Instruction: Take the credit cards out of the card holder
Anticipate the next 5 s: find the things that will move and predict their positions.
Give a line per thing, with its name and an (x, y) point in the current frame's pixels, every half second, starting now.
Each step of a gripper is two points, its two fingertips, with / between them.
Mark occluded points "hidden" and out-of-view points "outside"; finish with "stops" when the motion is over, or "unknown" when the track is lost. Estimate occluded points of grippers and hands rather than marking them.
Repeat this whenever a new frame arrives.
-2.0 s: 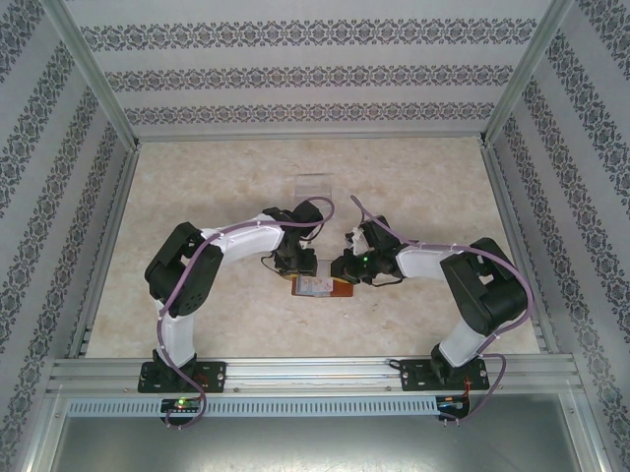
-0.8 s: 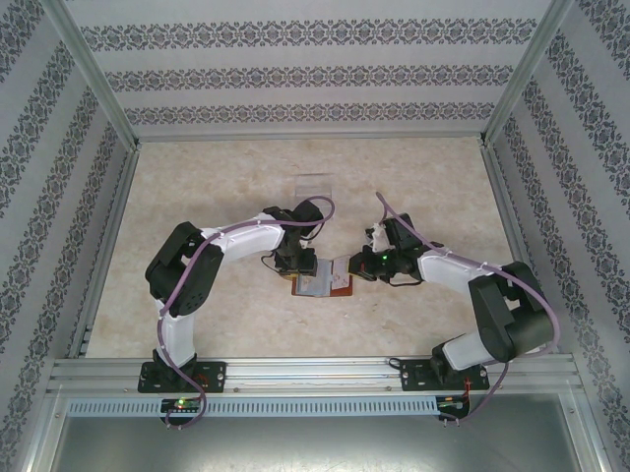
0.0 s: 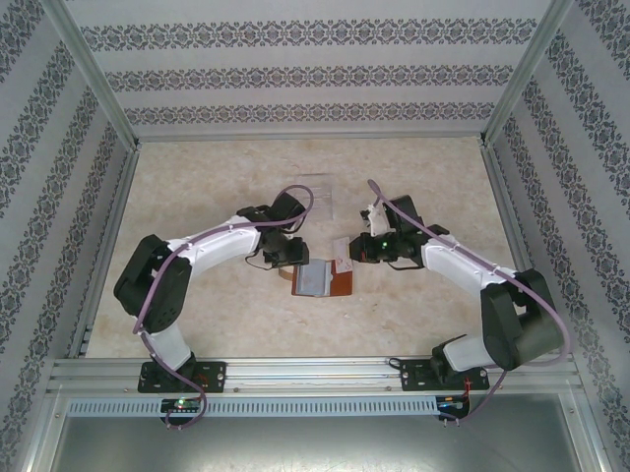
clear acrylic card stand: (314, 198) (314, 198) (314, 198) (314, 198) (314, 198) (315, 202) (315, 207) (316, 211) stops
pale pink credit card: (343, 255) (338, 234) (334, 218) (326, 200) (320, 198) (318, 205) (317, 214) (317, 222) stops
robot's left gripper: (291, 263)/(303, 262) (275, 262)/(286, 259) (264, 264)/(275, 260) (260, 261)/(271, 257) stops
robot's right gripper: (348, 253)/(349, 253) (342, 232)/(342, 232) (335, 220)/(335, 219) (325, 196)/(325, 196) (319, 195)/(319, 195) (319, 202)/(319, 202) (317, 211)/(317, 211) (320, 222)/(320, 222) (319, 222)/(319, 219) (320, 217)/(320, 210) (318, 210)/(318, 200)

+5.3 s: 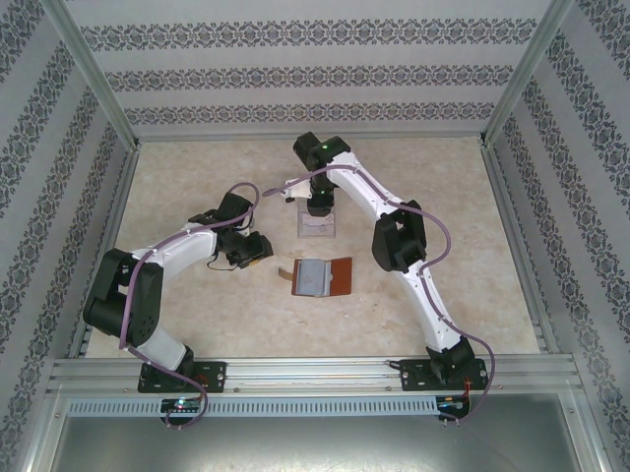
robot's left gripper: (259, 260)/(269, 255) (259, 260)/(269, 255) (264, 253)/(274, 248) (288, 250)/(296, 247) (298, 261)/(300, 260) (290, 270)/(291, 269) (288, 274)/(289, 274) stops
robot's right gripper: (318, 213)/(319, 204) (318, 214)/(318, 203) (313, 201)/(318, 191) (322, 225)/(327, 223) (327, 251)/(331, 252) (304, 268)/(310, 270) (298, 270)/(305, 273) (299, 274)/(308, 276) (306, 274)/(319, 275) (317, 273)/(334, 272) (324, 274)/(339, 273)

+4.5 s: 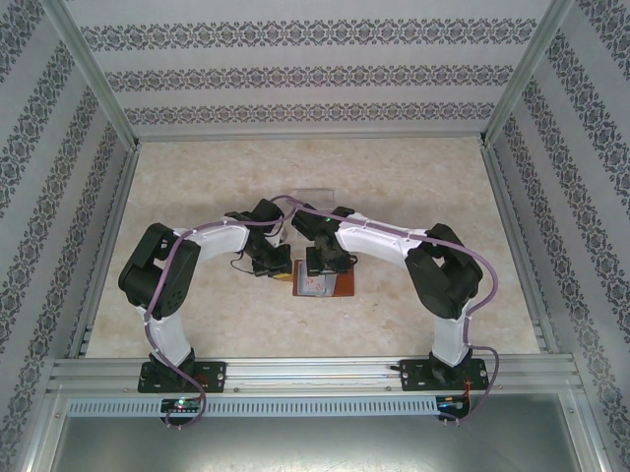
robot's left gripper: (288, 275)/(289, 275) (288, 275)/(289, 275) (288, 275)/(289, 275) (289, 275)/(290, 274) (289, 274)/(290, 274) (291, 270)/(292, 270) (304, 264)/(305, 264) (316, 272)/(316, 272) stops
robot's right gripper: (317, 273)/(334, 272) (324, 274)/(339, 273) (326, 271)/(326, 271) (342, 274)/(343, 274) (350, 275)/(359, 275) (357, 275)/(367, 274) (348, 268)/(354, 268) (329, 270)/(334, 272) (323, 270)/(329, 273) (325, 271)/(332, 274) (330, 271)/(337, 274)

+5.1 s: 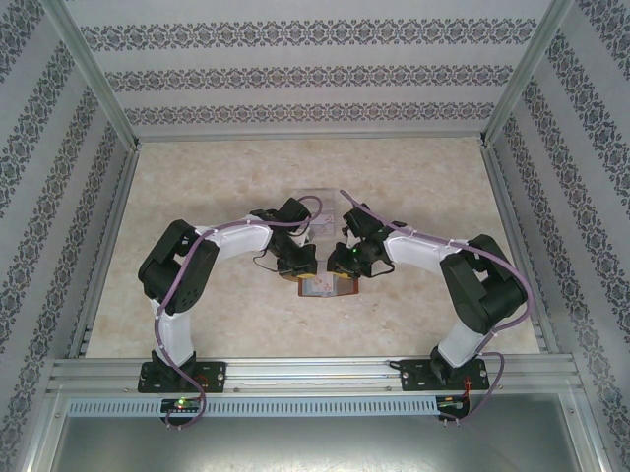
pale pink credit card: (323, 276) (323, 276) (322, 277) (321, 277) (322, 277) (325, 276) (332, 276) stops
robot's right gripper: (330, 271)/(337, 273) (329, 271)/(336, 274) (326, 272)/(332, 274) (329, 274)/(332, 275) (327, 274)/(329, 275) (332, 271)/(333, 271) (342, 270)/(343, 270) (346, 269)/(347, 270) (338, 268)/(339, 268) stops

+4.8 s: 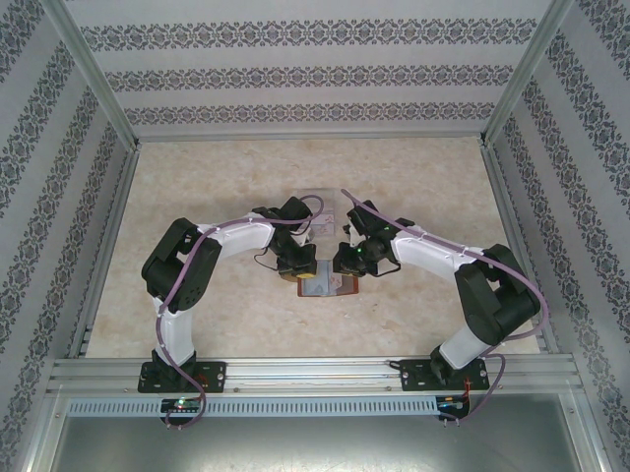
pale pink credit card: (336, 274) (336, 274) (337, 274) (336, 267) (334, 254) (331, 237) (327, 221) (324, 217) (320, 216) stops
robot's left gripper: (312, 276)/(313, 276) (312, 276)/(313, 276) (309, 274)/(313, 273) (300, 267)/(304, 266) (285, 267)/(289, 266) (273, 268)/(278, 266) (267, 271)/(271, 269) (265, 273)/(270, 271) stops
robot's right gripper: (336, 271)/(340, 272) (337, 272)/(339, 272) (340, 271)/(341, 271) (339, 265)/(340, 264) (341, 263)/(342, 262) (340, 254)/(340, 254) (329, 225)/(329, 224) (322, 210)/(322, 210) (321, 213)/(321, 213) (321, 217)/(321, 216) (321, 221)/(321, 219)

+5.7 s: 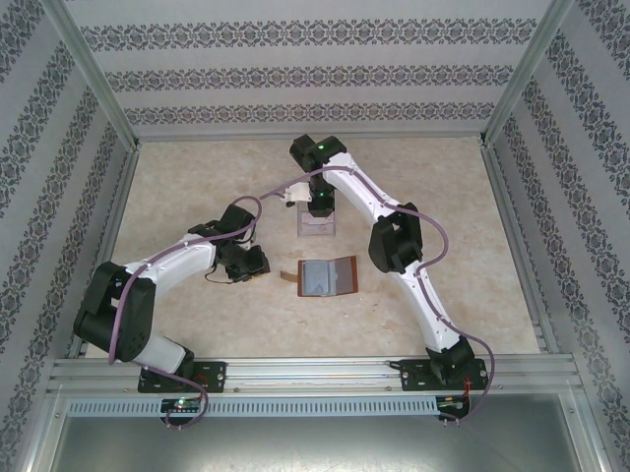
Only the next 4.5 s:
robot's left gripper: (261, 274)/(266, 272) (262, 273)/(266, 272) (261, 273)/(266, 272) (264, 270)/(268, 268) (275, 259)/(279, 257) (298, 258)/(301, 257) (306, 269)/(307, 269) (301, 276)/(301, 276) stops
robot's right gripper: (321, 214)/(321, 209) (319, 209)/(319, 203) (318, 213)/(318, 206) (313, 205)/(316, 197) (317, 206)/(319, 205) (323, 223)/(325, 223) (324, 244)/(326, 244) (316, 258)/(318, 259) (306, 269)/(310, 270) (305, 274)/(308, 275)

